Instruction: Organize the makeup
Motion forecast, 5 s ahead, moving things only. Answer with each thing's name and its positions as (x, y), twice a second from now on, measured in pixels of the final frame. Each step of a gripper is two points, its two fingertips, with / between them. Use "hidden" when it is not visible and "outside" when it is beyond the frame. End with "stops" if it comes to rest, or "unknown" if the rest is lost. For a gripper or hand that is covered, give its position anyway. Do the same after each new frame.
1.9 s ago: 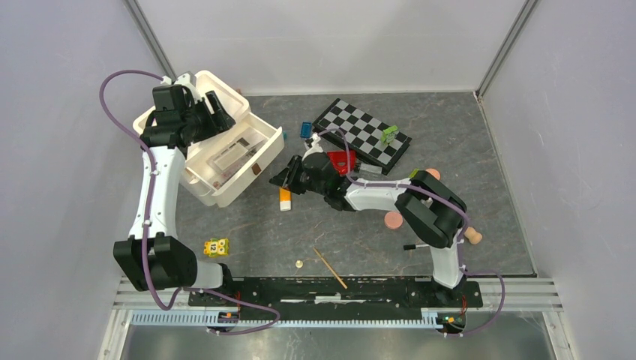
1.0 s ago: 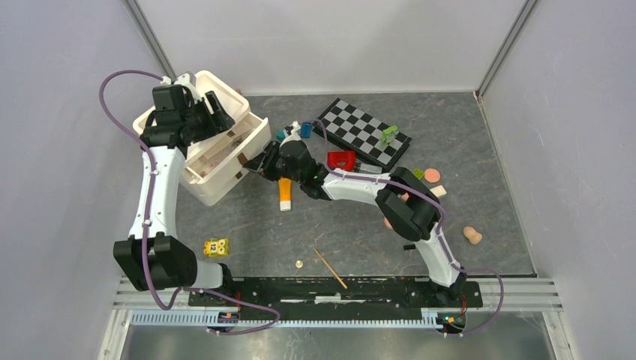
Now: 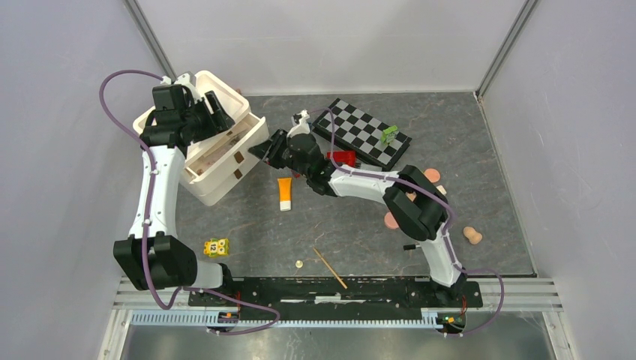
cream drawer organizer: (202, 139) (200, 139) (201, 140) (204, 142) (210, 146) (219, 152) stops
robot's left gripper: (216, 130)/(235, 123) (216, 130)/(235, 123) (215, 130)/(234, 123) (219, 134)/(238, 127) (243, 137)/(261, 132) (245, 142)/(264, 137) (235, 150)/(256, 146) (231, 154)/(244, 152) (221, 158)/(238, 156) (225, 159)/(248, 156) (233, 160)/(254, 160)
robot's right gripper: (251, 149)/(255, 151) (237, 142)/(240, 144) (232, 138)/(236, 140) (279, 139)/(284, 140) (322, 150)/(329, 149) (337, 155)/(345, 154) (316, 168)/(323, 166) (314, 173)/(321, 172) stops

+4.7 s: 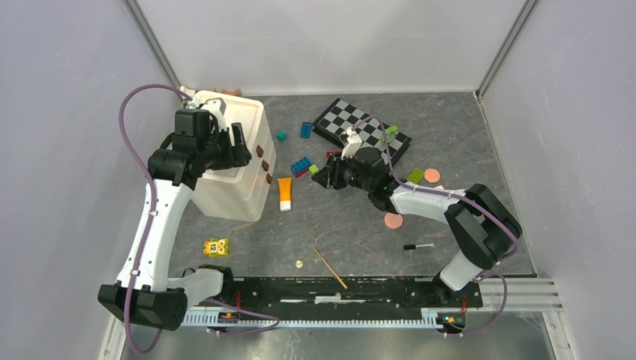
cream drawer organizer: (226, 156) (218, 155) (213, 154) (213, 154) (213, 154) (213, 154) (213, 154) (217, 154) (222, 154) stops
robot's left gripper: (227, 159)/(251, 157) (231, 160)/(249, 161) (219, 165)/(233, 165) (222, 166)/(236, 166) (223, 166)/(238, 166) (223, 166)/(238, 166) (224, 166)/(239, 166) (220, 166)/(238, 166) (213, 165)/(233, 165) stops
robot's right gripper: (313, 177)/(319, 175) (313, 178)/(319, 176) (304, 175)/(311, 173) (267, 173)/(273, 174) (264, 164)/(266, 170) (259, 165)/(262, 171) (255, 167)/(257, 169) (271, 170)/(271, 170) (295, 173)/(295, 173) (309, 172)/(309, 172) (314, 173)/(314, 173)

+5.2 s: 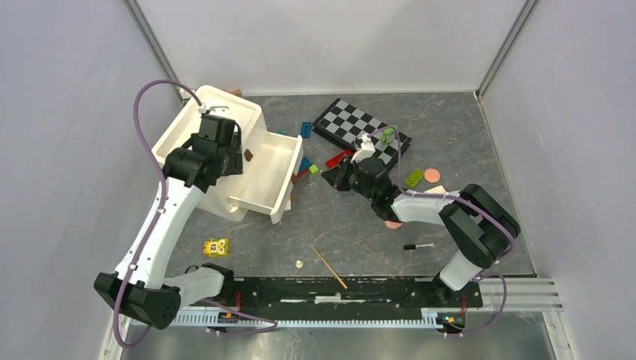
round pink makeup puff: (394, 220) (394, 220) (394, 220) (394, 220) (394, 220) (394, 220) (394, 220) (394, 220) (368, 185) (327, 173) hidden
robot's left gripper: (208, 166)/(232, 165) (207, 167)/(231, 166) (202, 162)/(230, 158) (208, 162)/(237, 157) (212, 160)/(240, 155) (214, 162)/(242, 158) (216, 163)/(243, 158) (213, 165)/(241, 160) (213, 163)/(240, 157) (209, 163)/(236, 157) (207, 164)/(235, 157)
robot's right gripper: (323, 174)/(324, 174) (344, 165)/(358, 163) (386, 170)/(407, 166) (405, 182)/(427, 179) (403, 195)/(424, 192) (398, 206)/(419, 204) (383, 225)/(405, 219) (387, 223)/(402, 219) (368, 191)/(382, 187) (323, 175)/(336, 168) (356, 226)/(368, 218)

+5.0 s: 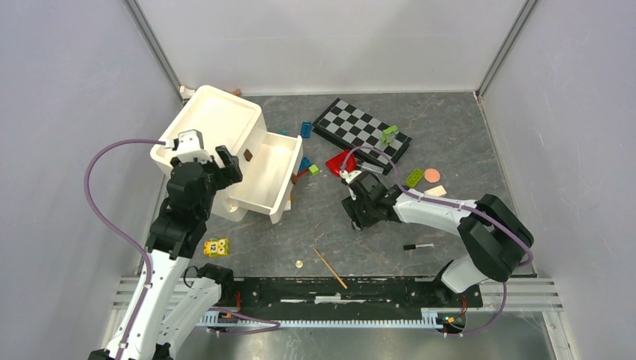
thin wooden makeup pencil: (330, 268) (330, 268) (330, 268) (330, 268) (332, 261) (327, 238) (285, 171) (271, 152) (266, 148) (268, 160) (263, 167)
robot's left gripper: (207, 164)/(235, 157) (207, 164)/(235, 157) (207, 164)/(235, 157) (207, 164)/(234, 157) (206, 164)/(234, 157) (206, 164)/(234, 157) (201, 166)/(229, 157) (191, 169)/(219, 158) stops
robot's right gripper: (355, 226)/(368, 218) (353, 225)/(369, 215) (327, 255)/(339, 241) (327, 265)/(336, 254) (331, 260)/(331, 259) (331, 238)/(331, 238) (282, 162)/(282, 162) (272, 150)/(272, 150) (267, 145)/(267, 145) (269, 157)/(269, 157) (263, 162)/(268, 164)

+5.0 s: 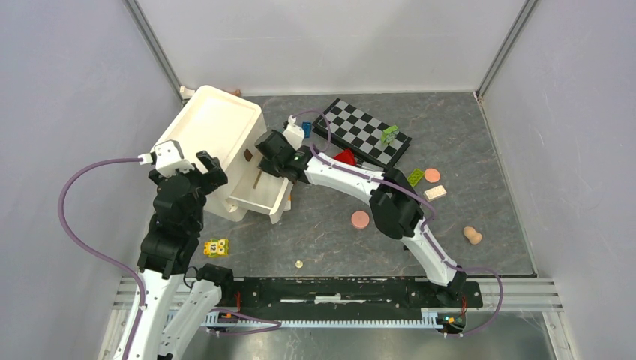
beige makeup sponge: (472, 235) (472, 235) (472, 235) hidden (472, 235) (473, 236) (475, 239) (475, 239) (473, 231) (431, 183) (311, 164)
robot's left gripper: (186, 169)/(215, 158) (186, 170)/(215, 158) (187, 169)/(216, 158) (189, 169)/(217, 158) (191, 168)/(220, 158) (194, 168)/(223, 158) stops
robot's right gripper: (263, 162)/(268, 165) (264, 149)/(271, 151) (355, 147)/(363, 148) (442, 181)/(465, 193) (462, 200)/(483, 221) (460, 214)/(481, 235) (461, 225)/(482, 246) (470, 230)/(479, 239) (474, 224)/(480, 230) (433, 173)/(438, 176) (303, 155)/(307, 153)

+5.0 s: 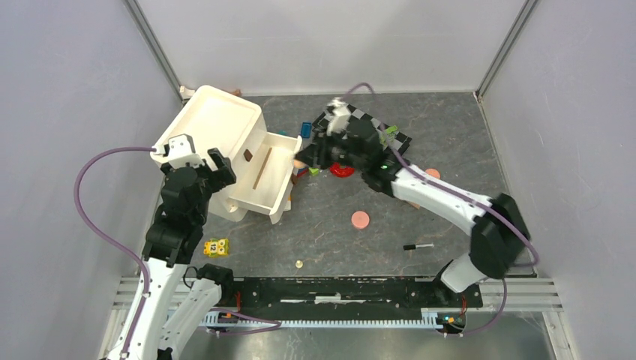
beige makeup sponge: (299, 162) hidden hidden hidden hidden (270, 176) stops
robot's right gripper: (296, 155)/(301, 154) (251, 168)/(255, 165) (262, 176)/(266, 170) (261, 179)/(268, 169) (260, 178)/(273, 160) (292, 137)/(313, 120) (414, 151)/(440, 155) (428, 169)/(452, 177) (430, 165)/(451, 173) (429, 170)/(450, 176) (431, 172)/(443, 176)

